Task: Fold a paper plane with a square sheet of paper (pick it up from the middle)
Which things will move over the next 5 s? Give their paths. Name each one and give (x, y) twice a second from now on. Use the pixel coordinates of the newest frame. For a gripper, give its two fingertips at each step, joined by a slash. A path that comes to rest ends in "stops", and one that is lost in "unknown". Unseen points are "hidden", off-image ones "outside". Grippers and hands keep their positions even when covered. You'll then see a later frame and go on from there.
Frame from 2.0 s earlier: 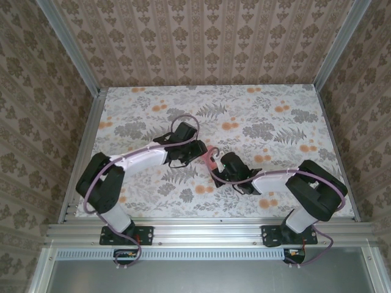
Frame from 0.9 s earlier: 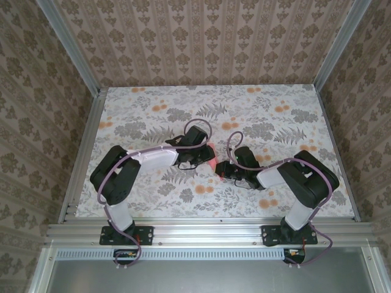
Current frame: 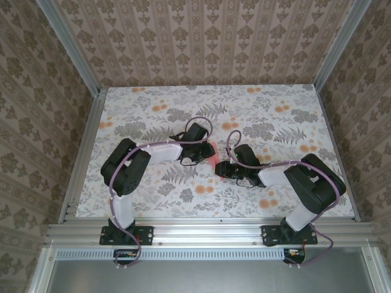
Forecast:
robot's left gripper: (207, 156)/(212, 153) (208, 155)/(214, 152) (211, 151)/(217, 148) (215, 153)/(222, 151) (215, 155)/(221, 153) (216, 155)/(222, 152) (216, 153)/(224, 150) (219, 156)/(227, 154) stops
robot's right gripper: (215, 170)/(218, 170) (218, 170)/(218, 170) (218, 167)/(218, 167) (219, 167)/(219, 167) (221, 169)/(222, 169) (224, 170)/(224, 170) (220, 170)/(220, 170) (221, 172)/(221, 172) (222, 167)/(222, 167) (219, 169)/(219, 169) (222, 173)/(222, 173)

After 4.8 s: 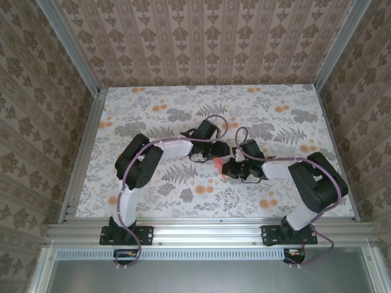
robot's left gripper: (220, 156)/(227, 154) (220, 156)/(228, 154) (221, 156)/(228, 154) (221, 156)/(228, 154) (221, 157)/(229, 155) (221, 157)/(229, 155) (220, 156)/(230, 154) (218, 150)/(226, 148) (218, 159)/(225, 158) (215, 162)/(221, 161) (215, 161)/(220, 160)

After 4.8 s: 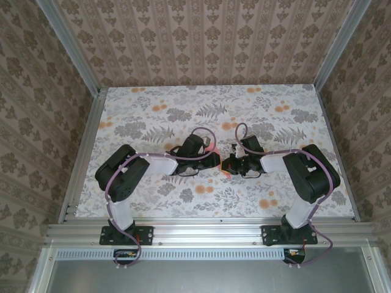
robot's left gripper: (214, 162)/(219, 161) (214, 160)/(218, 158) (212, 156)/(216, 155) (205, 150)/(209, 149) (192, 143)/(197, 141) (208, 154)/(214, 152) (212, 154)/(217, 153) stops
robot's right gripper: (220, 169)/(220, 169) (220, 169)/(220, 169) (220, 169)/(221, 169) (221, 170)/(221, 170) (221, 170)/(221, 170) (222, 168)/(222, 169) (215, 163)/(215, 163) (216, 167)/(216, 167) (220, 170)/(221, 170) (230, 178)/(230, 178) (237, 170)/(240, 172)

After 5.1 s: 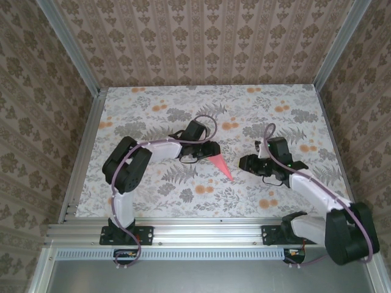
robot's left gripper: (210, 154)/(218, 152) (205, 150)/(218, 148) (202, 158)/(216, 154) (205, 160)/(217, 156) (209, 159)/(213, 157) (206, 162)/(206, 162) (203, 160)/(203, 160) stops
robot's right gripper: (238, 164)/(243, 166) (242, 152)/(257, 157) (242, 150)/(257, 155) (237, 156)/(251, 163) (234, 155)/(247, 162) (229, 159)/(239, 163) (219, 168)/(228, 168) (215, 165)/(225, 166) (212, 165)/(222, 167) (209, 169)/(217, 169) (207, 171)/(217, 170)

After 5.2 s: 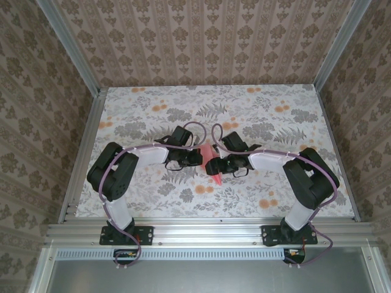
pink folded paper: (210, 161) (210, 162) (210, 161) (212, 160) (223, 152) (225, 150) (225, 151) (226, 149) (225, 147) stops
robot's left gripper: (201, 162)/(201, 162) (201, 163)/(201, 163) (201, 163)/(201, 163) (202, 163)/(202, 163) (194, 146)/(201, 145) (186, 151)/(193, 150) (186, 151)/(193, 150) (186, 151)/(193, 150) (185, 152)/(192, 151) (185, 152)/(192, 151) (180, 146)/(187, 144)
robot's right gripper: (207, 171)/(217, 170) (208, 170)/(214, 169) (211, 171)/(215, 169) (213, 170)/(214, 169) (227, 154)/(228, 154) (226, 157)/(229, 157) (226, 159)/(230, 159) (226, 157)/(228, 157) (225, 155)/(227, 155) (225, 154)/(227, 154) (222, 148)/(231, 148)

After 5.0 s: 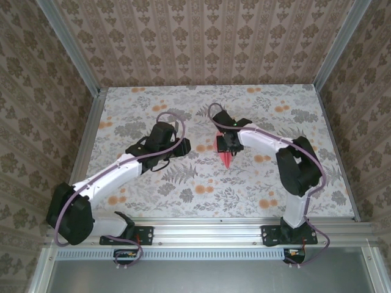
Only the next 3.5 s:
robot's left gripper: (180, 146)/(188, 145) (146, 141)/(166, 138) (106, 151)/(129, 143) (101, 155)/(123, 149) (112, 147)/(133, 144) (116, 142)/(137, 141) (119, 139)/(140, 139) (118, 139)/(139, 139)
robot's right gripper: (223, 148)/(231, 148) (244, 119)/(270, 118) (267, 141)/(290, 143) (265, 135)/(287, 137) stops

